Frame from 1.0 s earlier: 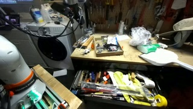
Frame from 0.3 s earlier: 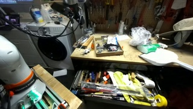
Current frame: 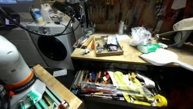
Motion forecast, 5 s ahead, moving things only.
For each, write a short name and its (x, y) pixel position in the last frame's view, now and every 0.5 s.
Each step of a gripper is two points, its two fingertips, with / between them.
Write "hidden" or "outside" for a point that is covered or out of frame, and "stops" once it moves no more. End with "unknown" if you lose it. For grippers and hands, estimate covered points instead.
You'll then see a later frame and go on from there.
gripper: (83, 27)/(75, 23) (90, 28)/(84, 25) (98, 30)/(93, 28) (101, 30)/(96, 29) (102, 31)/(97, 29) (103, 34)/(99, 32) (104, 35)/(101, 34) (105, 37)/(102, 35) (104, 37)/(103, 36) (104, 36)/(103, 35) (101, 34)/(101, 34)

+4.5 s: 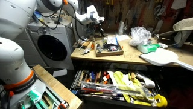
gripper: (104, 36)/(103, 35) (101, 34)/(101, 34) (99, 37)/(98, 36) (98, 39)/(97, 39) (98, 41)/(98, 40) (99, 42)/(98, 41) (98, 42)/(98, 41) (100, 42)/(99, 41) (100, 43)/(100, 42) (100, 38)/(99, 36) (100, 33)/(97, 30)

